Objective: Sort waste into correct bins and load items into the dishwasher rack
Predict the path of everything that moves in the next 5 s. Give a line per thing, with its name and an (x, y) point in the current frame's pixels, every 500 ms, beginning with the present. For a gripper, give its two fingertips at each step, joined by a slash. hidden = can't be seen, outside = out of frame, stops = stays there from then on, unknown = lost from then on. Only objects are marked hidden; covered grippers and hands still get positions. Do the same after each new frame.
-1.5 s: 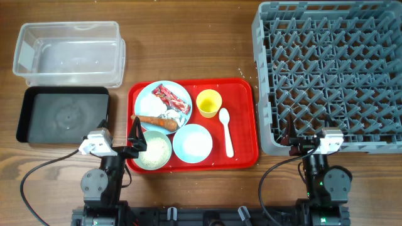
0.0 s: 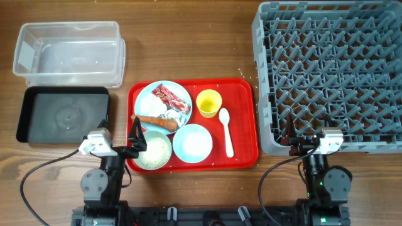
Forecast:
yellow cup: (209, 103) (209, 103) (209, 103) (209, 103) (209, 104) (213, 96) (218, 86) (236, 91) (238, 93) (239, 86) (298, 70)
robot's left gripper: (105, 121)/(136, 118) (104, 118)/(135, 114) (112, 106)/(145, 98) (157, 81)/(186, 80) (193, 98)/(202, 100) (198, 92)/(198, 92) (210, 88)/(210, 88) (233, 96)/(233, 96) (233, 96)/(233, 96) (220, 89)/(223, 88) (164, 96)/(167, 95)
robot's right gripper: (289, 116)/(324, 115) (291, 112)/(327, 112) (290, 105)/(325, 106) (286, 106)/(320, 107) (286, 106)/(320, 107) (291, 97)/(325, 101) (249, 105)/(257, 87) (240, 109)/(242, 86) (241, 104)/(242, 89) (240, 98)/(245, 87) (288, 79)/(306, 80)

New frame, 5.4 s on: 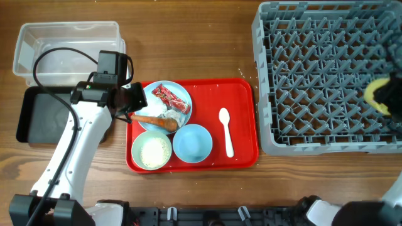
yellow cup: (381, 96) (380, 107) (376, 112) hidden (376, 112) stops
white plastic spoon: (226, 131) (226, 131) (226, 131) (226, 131) (226, 131) (228, 131) (234, 129) (241, 122) (274, 104) hidden (269, 87)
robot's left gripper: (134, 101)/(137, 100) (132, 101)/(137, 100) (127, 103)/(143, 98) (123, 105)/(147, 99) stops
robot's right gripper: (377, 91)/(395, 105) (378, 97)/(396, 117) (363, 82)/(382, 105) (250, 85)/(278, 82) (217, 120)/(237, 119) (227, 128)/(239, 127) (234, 127)/(236, 127) (234, 119)/(234, 119) (281, 94)/(282, 94) (272, 103)/(283, 102) (223, 112)/(235, 108)

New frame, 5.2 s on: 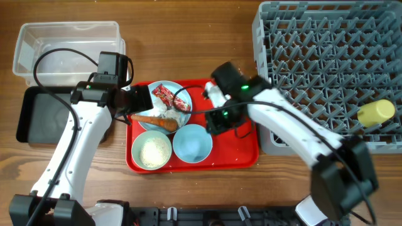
light blue bowl: (192, 143) (202, 136) hidden hidden hidden hidden hidden hidden hidden (376, 70) (376, 70)
robot's left gripper: (121, 107)/(147, 100) (121, 107)/(147, 100) (121, 107)/(147, 100) (121, 106)/(148, 100) (121, 106)/(148, 100) (121, 106)/(148, 100) (119, 107)/(150, 99) (127, 100)/(155, 91) (150, 105)/(172, 101) (158, 103)/(158, 103) (110, 46)/(110, 46)
robot's right gripper: (207, 131)/(218, 127) (219, 134)/(219, 134) (359, 22)/(359, 22) outside outside (363, 63)/(397, 69) (298, 59)/(325, 64) (226, 103)/(253, 100) (221, 116)/(248, 113) stops

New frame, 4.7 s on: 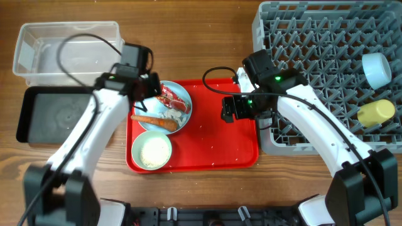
off-white crumpled paper scrap: (172, 117) (172, 117) (172, 117) hidden hidden (163, 99) hidden hidden hidden hidden hidden
robot's left gripper: (148, 85)/(148, 85) (93, 38)/(96, 37) (111, 57)/(126, 51) (162, 106)/(181, 104) (173, 113)/(174, 113) (121, 51)/(123, 50) (76, 37)/(94, 27) (86, 33)/(102, 26) (66, 49)/(90, 31) (64, 51)/(87, 33) (131, 75)/(157, 62)
robot's right gripper: (222, 117)/(249, 114) (223, 117)/(249, 114) (223, 117)/(249, 114) (225, 119)/(252, 117) (226, 119)/(253, 117) (226, 119)/(253, 118) (226, 119)/(253, 117) (227, 120)/(254, 118) stops

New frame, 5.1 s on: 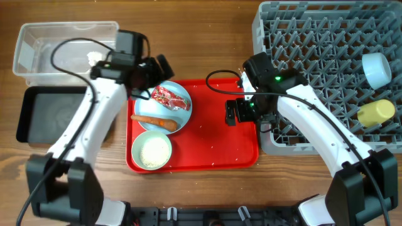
red candy wrapper: (170, 98) (170, 98) (170, 98) (157, 87) (144, 76) (131, 66) (119, 63) (106, 60) (96, 57) stops
orange carrot: (156, 122) (156, 122) (156, 122) (156, 122) (156, 122) (156, 122) (156, 122) (156, 122) (156, 122) (156, 121) (161, 111)
robot's left gripper: (143, 85)/(169, 70) (153, 105)/(175, 86) (158, 103)/(175, 89) (159, 102)/(173, 91) (164, 97)/(164, 97) (96, 54)/(96, 54) (56, 51)/(64, 40) (130, 99)/(147, 88) (142, 125)/(158, 110) (144, 122)/(160, 108) (150, 114)/(164, 101)

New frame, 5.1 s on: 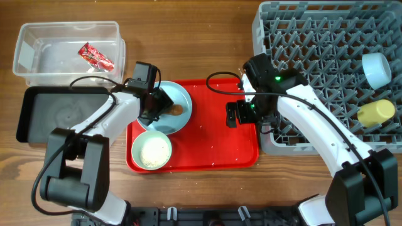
orange carrot: (162, 109) (162, 105) (158, 104) (86, 110) (59, 121) (56, 123) stops
light blue plate: (163, 107) (163, 107) (163, 107) (163, 107) (163, 107) (163, 107) (163, 107) (163, 107) (164, 108) (169, 109) (172, 110)
robot's left gripper: (153, 114)/(167, 102) (159, 105)/(164, 100) (155, 100)/(157, 99) (66, 107)/(67, 105) (51, 122)/(53, 113) (53, 126)/(59, 109) (79, 114)/(98, 99) (123, 119)/(149, 111) (101, 121)/(128, 106) (94, 124)/(121, 105) (94, 124)/(121, 105)
robot's right gripper: (228, 124)/(257, 122) (228, 125)/(257, 123) (229, 126)/(258, 124) (229, 126)/(258, 124) (231, 130)/(260, 128) (231, 132)/(261, 129) (230, 127)/(259, 124) (216, 117)/(242, 113) (189, 108)/(214, 101) (183, 111)/(197, 108) (209, 106)/(210, 106)

